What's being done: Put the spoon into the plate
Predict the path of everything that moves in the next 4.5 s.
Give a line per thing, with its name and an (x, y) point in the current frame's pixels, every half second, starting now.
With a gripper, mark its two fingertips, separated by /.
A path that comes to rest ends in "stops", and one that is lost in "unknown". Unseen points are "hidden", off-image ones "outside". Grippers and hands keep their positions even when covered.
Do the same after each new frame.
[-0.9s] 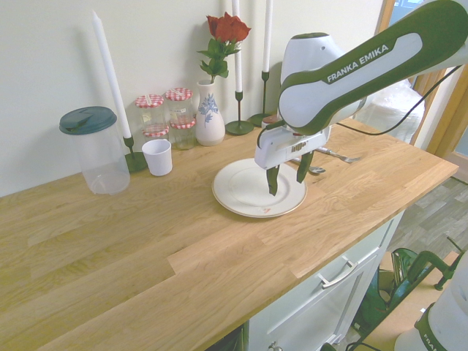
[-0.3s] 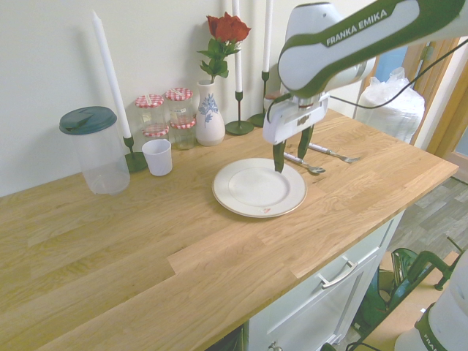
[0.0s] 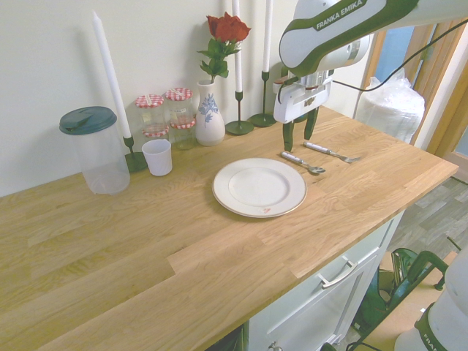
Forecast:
metal spoon with white handle: (303, 163) (303, 163) (303, 163) (303, 163) (301, 164) (300, 166) (299, 150) (289, 156) (272, 183) (263, 197)
gripper: (306, 137)/(290, 147) (310, 145)/(294, 155) (305, 148)/(290, 159) (302, 152)/(288, 163) (294, 158)/(287, 163) (291, 160)/(289, 161) (293, 141)/(292, 142) (277, 151)/(276, 151) (259, 181)/(258, 181) (248, 186)/(247, 186)

